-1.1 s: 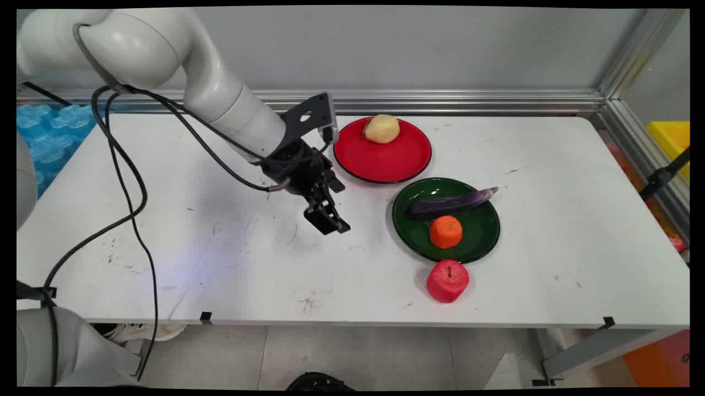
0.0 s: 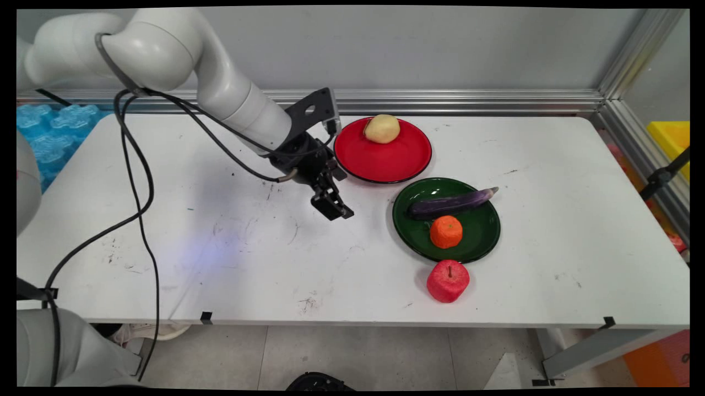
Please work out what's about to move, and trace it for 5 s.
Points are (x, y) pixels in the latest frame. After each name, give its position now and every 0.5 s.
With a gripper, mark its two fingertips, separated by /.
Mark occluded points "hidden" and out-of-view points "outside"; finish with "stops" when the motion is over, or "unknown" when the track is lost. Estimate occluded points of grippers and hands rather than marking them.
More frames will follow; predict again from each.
purple eggplant: (449, 205) (449, 205) (449, 205) (449, 205) (449, 205) (449, 203) (449, 197) (449, 191) (446, 176) (429, 155) (416, 145)
black robot gripper: (349, 215)/(343, 176) (375, 202)/(368, 164) (407, 191)/(397, 155) (431, 188)/(420, 154) (442, 199)/(433, 165) (450, 204)/(442, 174) (452, 201)/(446, 178) (453, 197)/(449, 181) (450, 183)/(447, 170) (431, 162)/(428, 149) (419, 151)/(416, 139)

